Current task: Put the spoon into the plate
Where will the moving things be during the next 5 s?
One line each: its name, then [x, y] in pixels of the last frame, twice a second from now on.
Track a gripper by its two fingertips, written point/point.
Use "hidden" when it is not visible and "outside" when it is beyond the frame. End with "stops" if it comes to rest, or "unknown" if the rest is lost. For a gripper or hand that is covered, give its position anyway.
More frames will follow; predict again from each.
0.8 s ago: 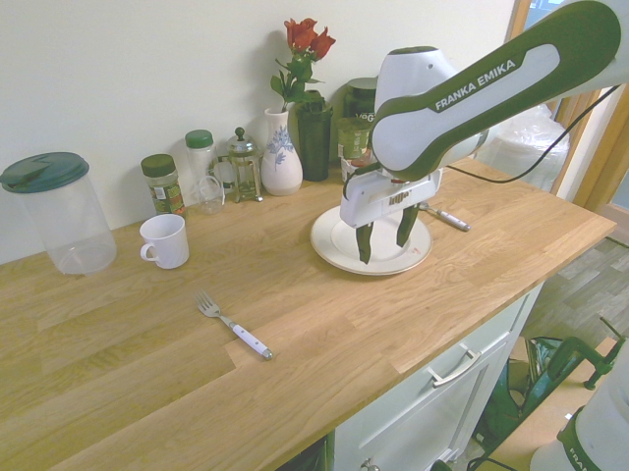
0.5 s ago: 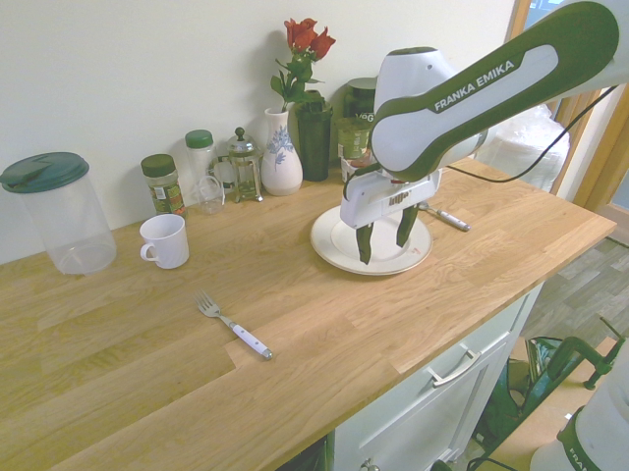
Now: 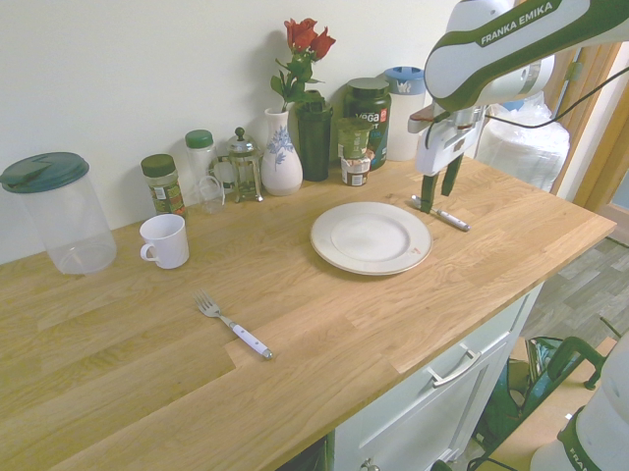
spoon with white handle: [440, 213] [440, 213] [440, 213] [440, 213] [440, 213] [438, 211] [429, 206] [401, 193] [385, 212] [383, 229] [381, 234]
robot gripper: [426, 212]/[445, 195] [443, 219]/[461, 203] [449, 222]/[465, 210] [450, 224]/[461, 216] [450, 225]/[459, 220] [449, 224]/[457, 219] [441, 219]/[449, 214] [413, 206]/[421, 201] [399, 224]/[407, 219] [398, 241]/[405, 236] [395, 245]/[403, 239]

